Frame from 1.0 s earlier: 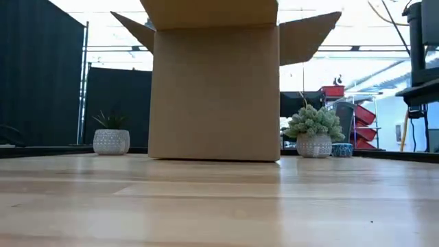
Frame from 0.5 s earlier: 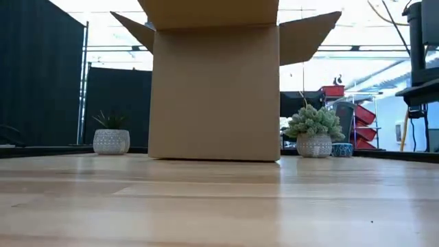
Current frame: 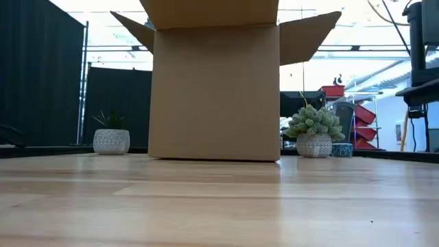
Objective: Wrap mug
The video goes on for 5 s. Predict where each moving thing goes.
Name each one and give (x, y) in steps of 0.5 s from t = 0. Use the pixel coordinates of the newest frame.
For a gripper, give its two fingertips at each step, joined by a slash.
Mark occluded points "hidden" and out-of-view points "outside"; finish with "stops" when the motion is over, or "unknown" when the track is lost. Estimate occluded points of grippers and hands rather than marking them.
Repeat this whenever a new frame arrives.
open cardboard box: (215, 85) (209, 84) (202, 83) (203, 82) (203, 82) (203, 82) (204, 85) (204, 87) (204, 86) stops
left gripper: outside outside outside outside outside (120, 0)/(90, 7) (117, 23)/(77, 36) (117, 43)/(74, 65) (117, 53)/(79, 80) (111, 63)/(81, 90) (115, 69)/(83, 94)
right gripper: outside outside (226, 45)/(235, 49) (253, 27)/(266, 38) (288, 16)/(299, 30) (323, 4)/(332, 22) (339, 25)/(352, 50) (339, 42)/(357, 76) (339, 48)/(358, 85) (339, 57)/(359, 91) (340, 62)/(360, 94)

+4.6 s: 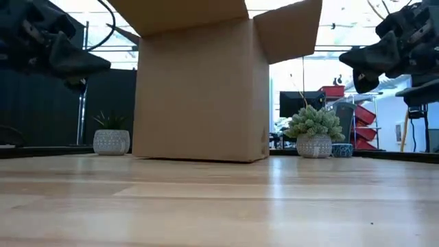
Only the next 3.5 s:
left gripper: (110, 65)/(82, 93) (116, 70)/(83, 95) (119, 73)/(84, 96) stops

